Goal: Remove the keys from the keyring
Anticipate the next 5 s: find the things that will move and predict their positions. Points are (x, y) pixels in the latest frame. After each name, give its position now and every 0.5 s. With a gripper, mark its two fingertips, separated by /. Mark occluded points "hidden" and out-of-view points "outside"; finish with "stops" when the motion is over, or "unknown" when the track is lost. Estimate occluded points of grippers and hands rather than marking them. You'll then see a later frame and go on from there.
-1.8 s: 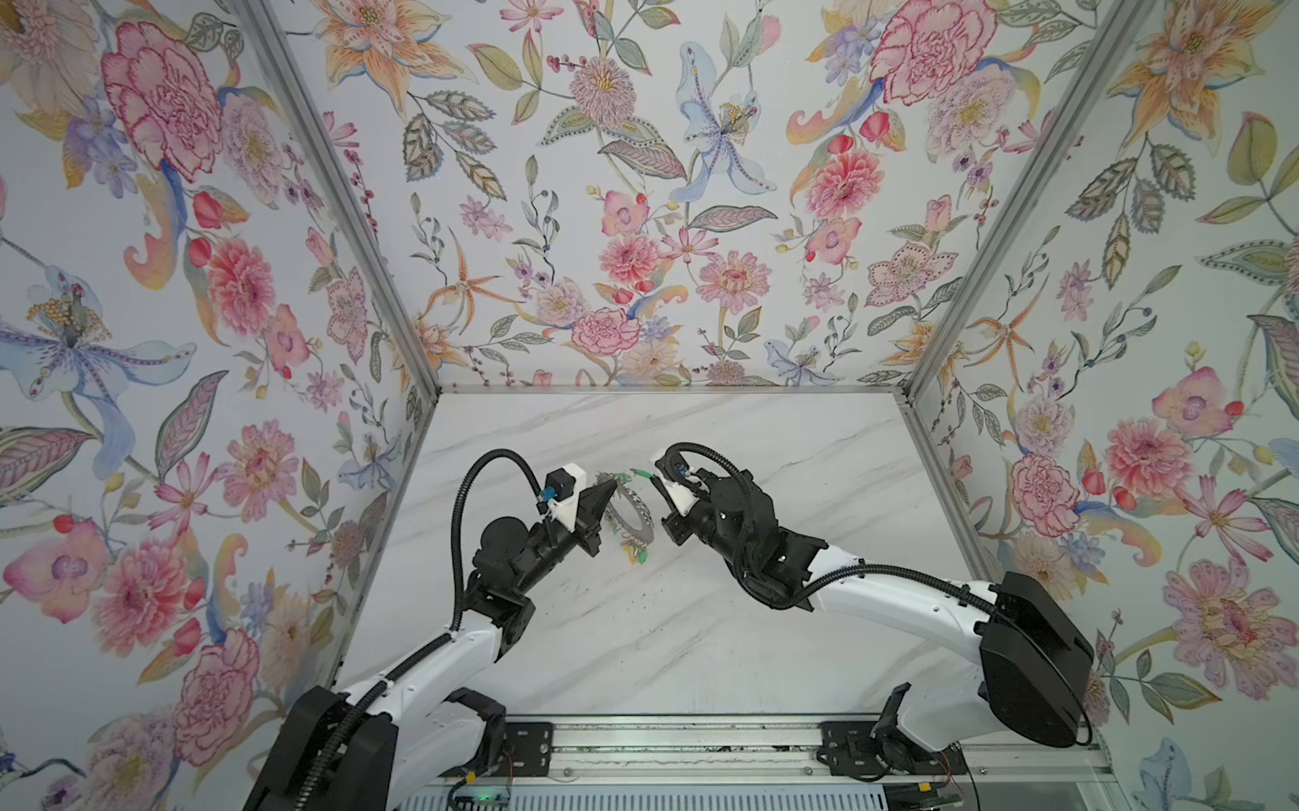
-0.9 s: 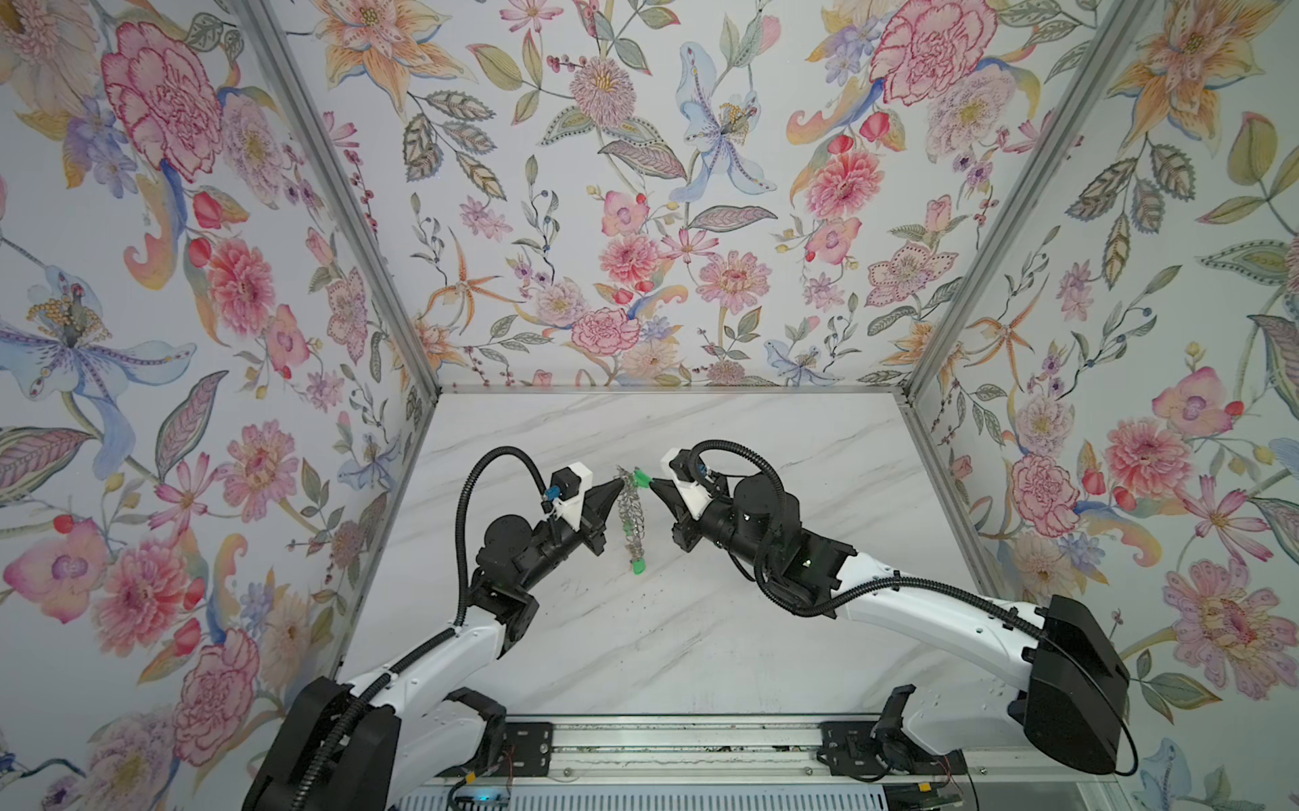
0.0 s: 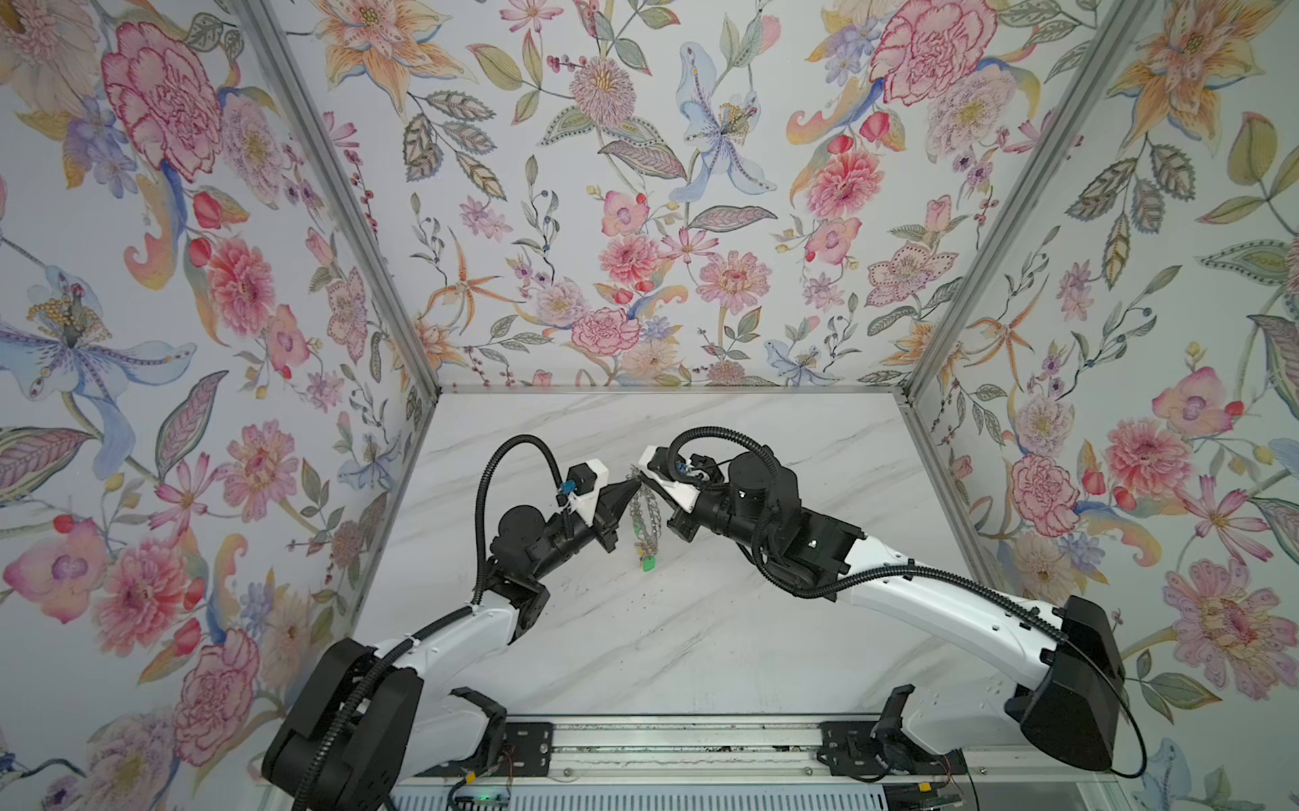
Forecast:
robot's right gripper: (639, 476)/(639, 476) (625, 466)/(625, 466) (633, 454)/(642, 435) (673, 449)/(682, 442) (657, 478)/(665, 469) (650, 485)/(654, 478) (641, 491)/(644, 485) (645, 486)/(645, 486) stops

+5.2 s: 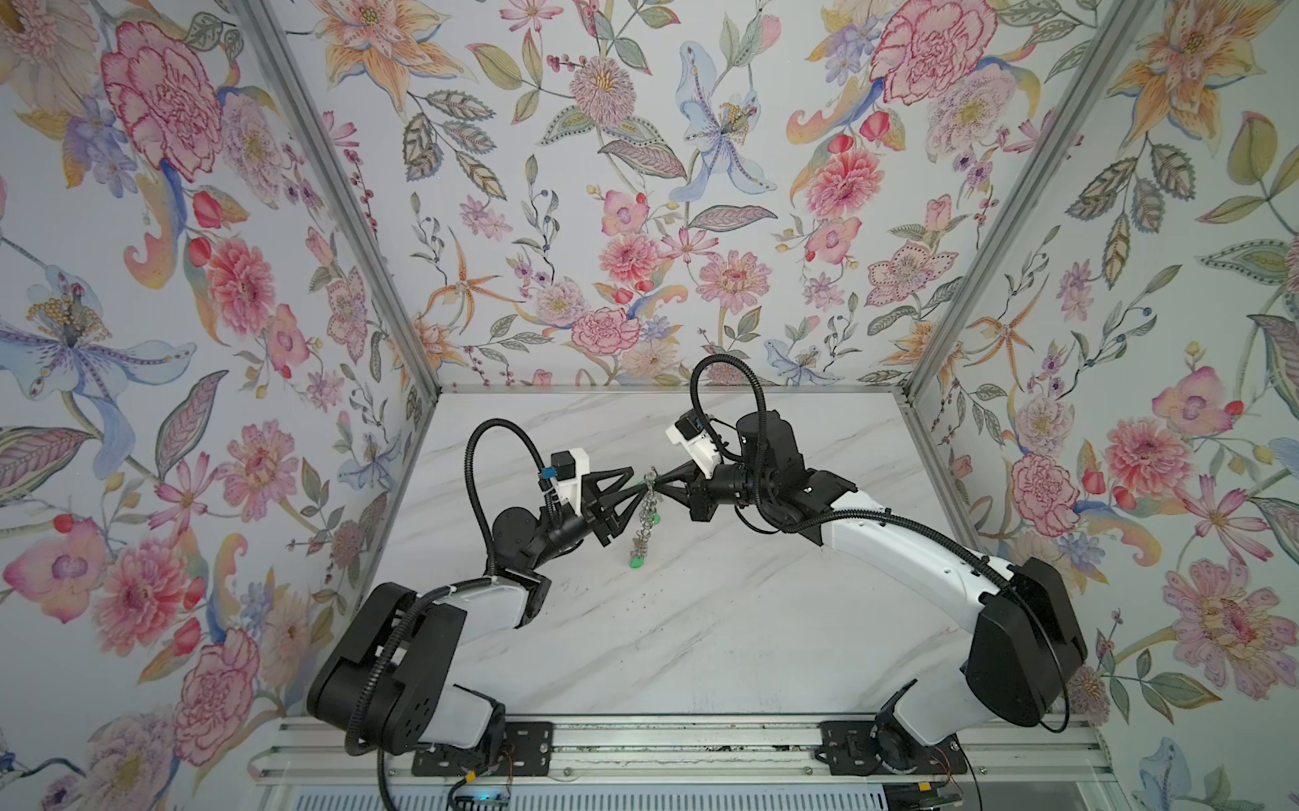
large metal keyring with colored key tags: (645, 519) (656, 526) (658, 530) (656, 529) (656, 529) (656, 531) (656, 530) (656, 530) (656, 531) (663, 534) (672, 536)
robot's left gripper: (633, 471)/(646, 487) (624, 472)/(643, 488) (651, 480)/(669, 497) (635, 478)/(656, 494) (623, 465)/(648, 480) (647, 483)/(659, 493) (657, 491)/(661, 495) (658, 489)/(662, 492) (660, 495)/(664, 498) stops
robot's right gripper: (653, 485)/(653, 485) (668, 495)/(668, 495) (669, 497)/(669, 497) (666, 495)/(666, 495) (669, 495)/(669, 495) (668, 496)/(668, 496) (668, 494)/(668, 494) (672, 499)/(672, 499) (670, 498)/(670, 498) (677, 502)/(678, 502) (684, 498)/(684, 498)

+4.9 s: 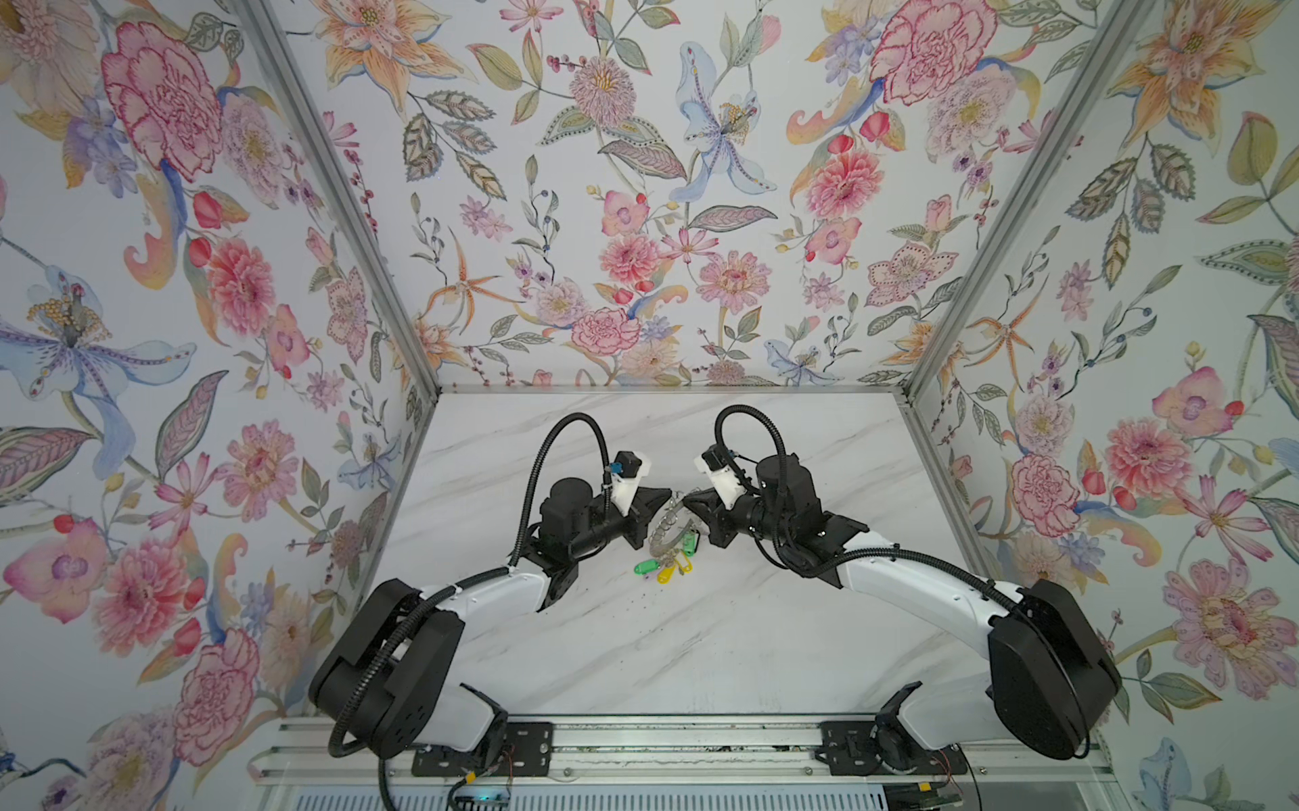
large metal keyring with colored key tags: (670, 537) (681, 533) (692, 528) (701, 493) (675, 507) (686, 520) (663, 529) (674, 525) (676, 522) (672, 532) (660, 529)
robot's left gripper: (669, 493)/(669, 493) (685, 481)/(685, 481) (686, 479)/(686, 479) (683, 498)/(683, 498) (655, 473)/(664, 481) (643, 469)/(655, 482) (660, 482)/(670, 496) (666, 488)/(672, 496) stops
robot's right gripper: (684, 500)/(684, 500) (689, 483)/(689, 483) (702, 480)/(702, 480) (717, 450)/(717, 449) (690, 462)/(690, 462) (684, 481)/(684, 481) (679, 484)/(679, 484) (674, 488)/(674, 488) (673, 489)/(673, 489) (672, 494)/(674, 487) (673, 473)/(677, 464)

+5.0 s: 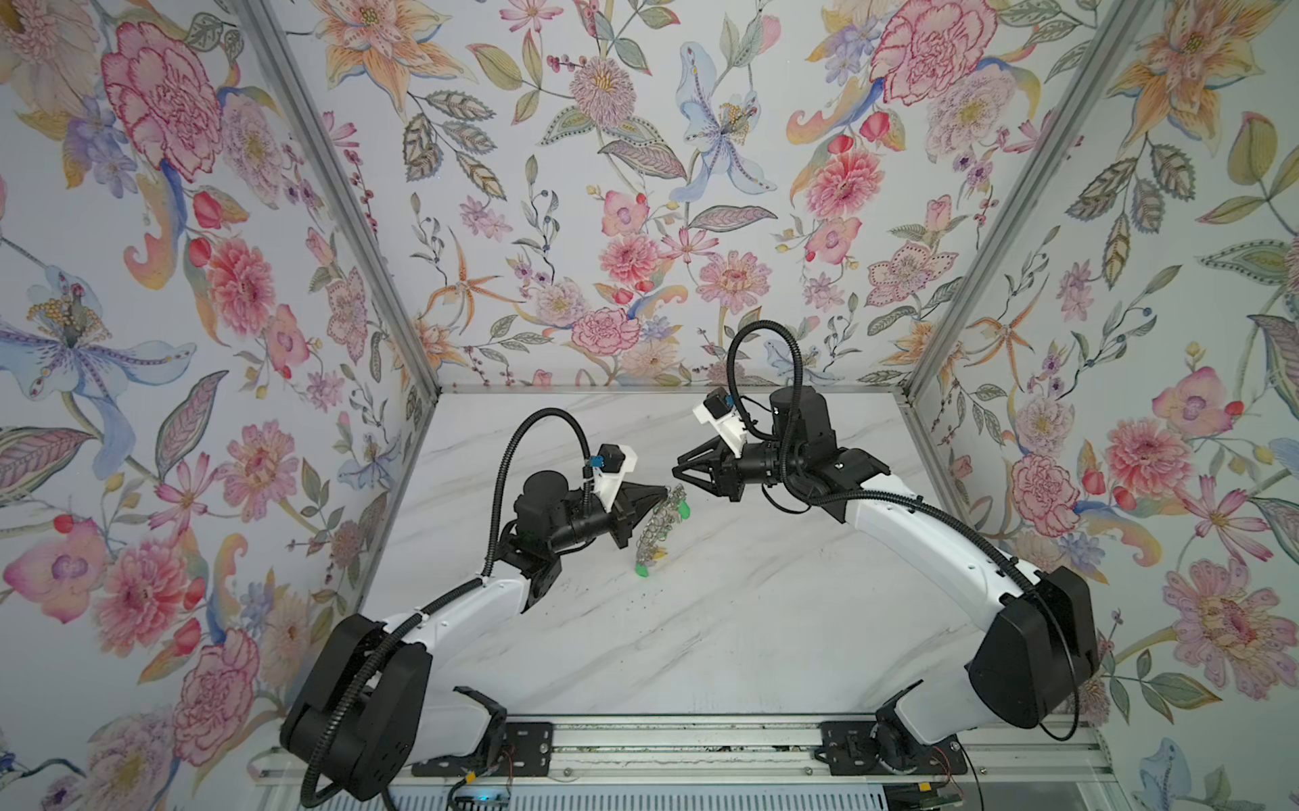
large metal keyring with colored key tags: (660, 529) (664, 529) (656, 535) (652, 538) (656, 539) (668, 536) (670, 515) (677, 489) (669, 504) (662, 517) (670, 529)
robot's left gripper: (667, 492)/(667, 492) (666, 492)/(666, 492) (665, 491)/(665, 491) (662, 489)/(662, 490) (655, 490)/(655, 490) (660, 492)/(661, 492) (659, 484)/(659, 484) (657, 483)/(661, 487) (637, 451)/(654, 466) (652, 457)/(662, 467) (654, 465)/(664, 474)
robot's right gripper: (673, 473)/(677, 464) (672, 505)/(677, 496) (662, 503)/(667, 495) (667, 498)/(667, 498) (673, 497)/(673, 497) (679, 494)/(679, 494) (676, 476)/(676, 476) (692, 440)/(692, 440) (683, 460)/(683, 460) (672, 479)/(672, 479) (674, 474)/(674, 474)

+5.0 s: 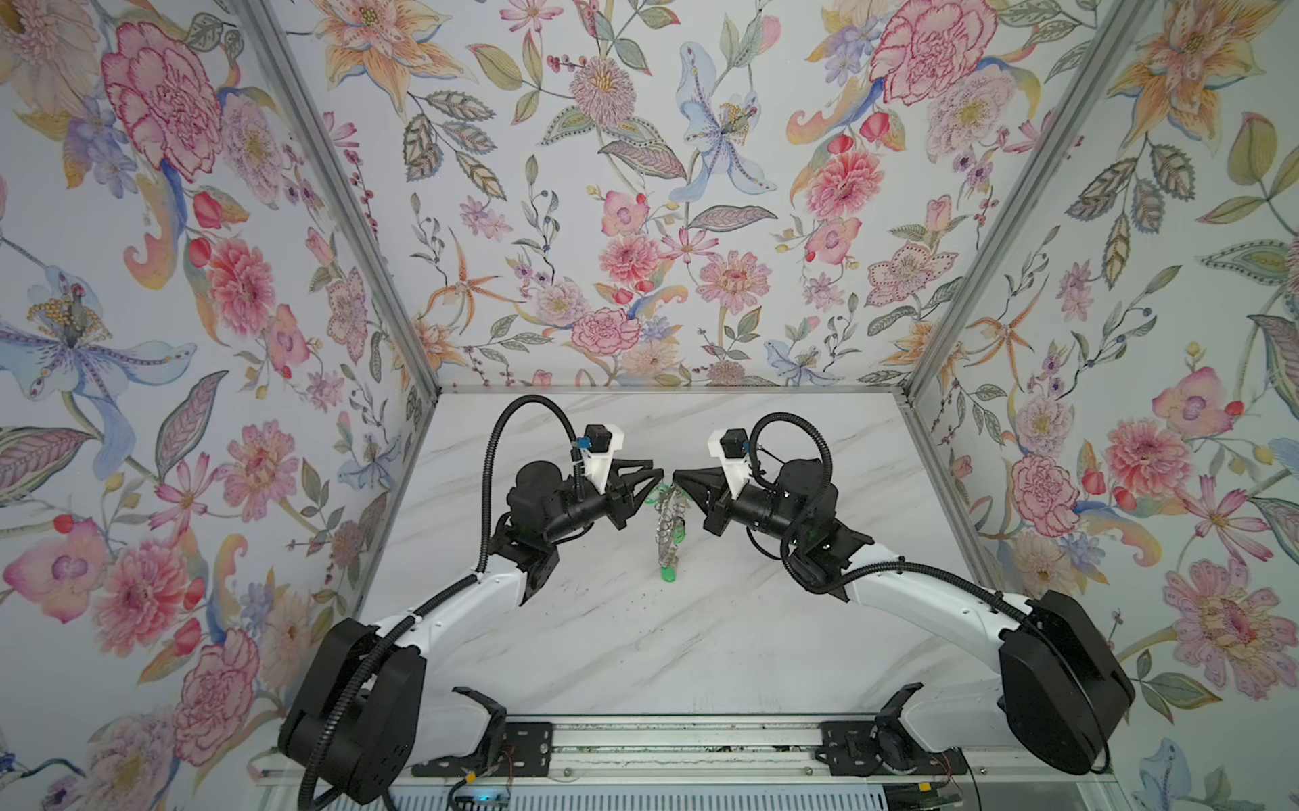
large metal keyring with colored key tags: (670, 529) (674, 535) (650, 540) (638, 542) (634, 543) (633, 543) (633, 543) (632, 543) (628, 548) stops
robot's left gripper: (654, 465)/(664, 474) (657, 474)/(669, 487) (626, 476)/(642, 487) (564, 491)/(586, 495) (530, 514)/(553, 513) (528, 521)/(550, 520) (528, 521)/(551, 520) (528, 522)/(550, 521) (530, 523)/(552, 522) (561, 518)/(578, 522) (597, 524)/(611, 535)
robot's right gripper: (674, 474)/(674, 474) (680, 461)/(680, 461) (693, 464)/(693, 464) (610, 544)/(619, 536) (587, 537)/(597, 528) (588, 544)/(596, 535) (587, 542)/(591, 537) (587, 545)/(590, 541) (596, 542)/(596, 542) (618, 517)/(618, 517) (627, 513)/(627, 513)

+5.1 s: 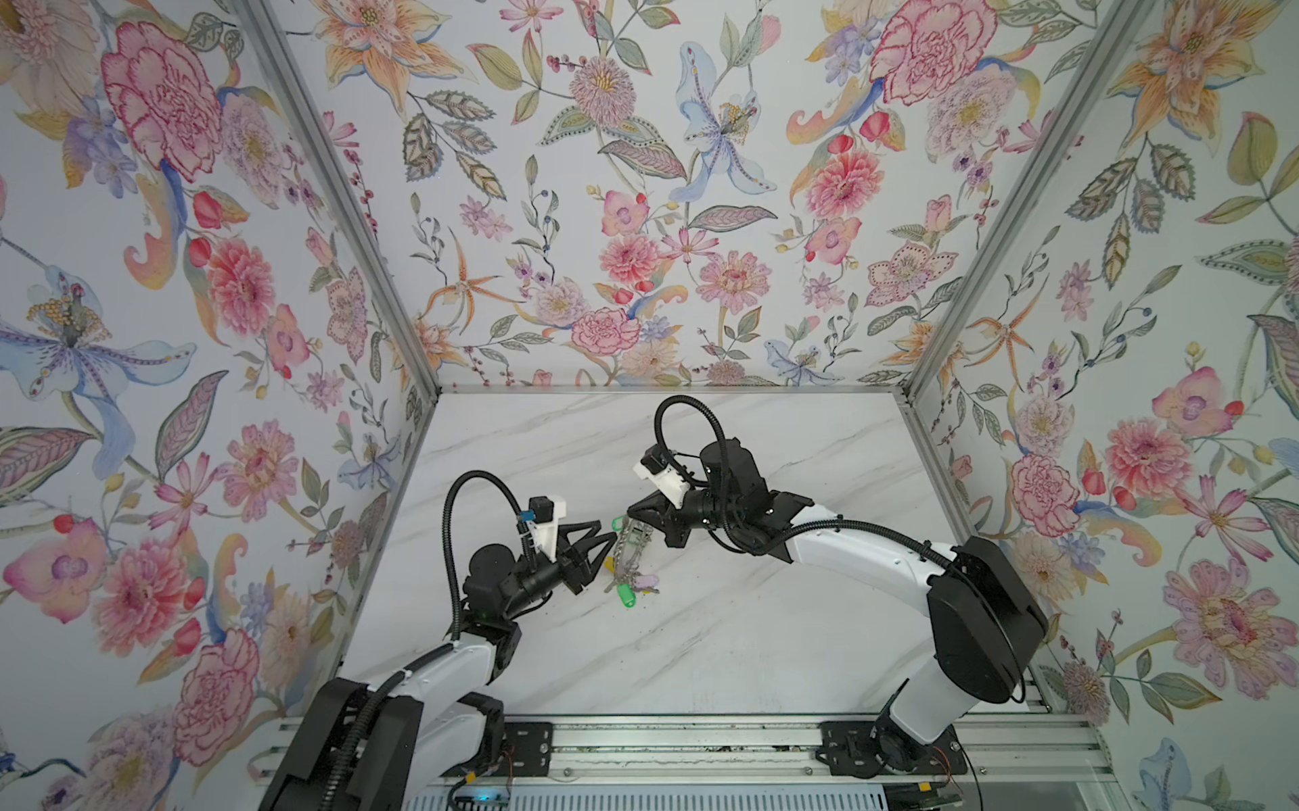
robot's left gripper: (602, 525)/(616, 536) (627, 520)/(631, 524) (628, 519)/(630, 521) (627, 518)/(629, 520) (626, 519)/(628, 521) (625, 517)/(627, 519) (622, 517)/(624, 519) (595, 503)/(610, 511) (631, 514)/(639, 521) stops

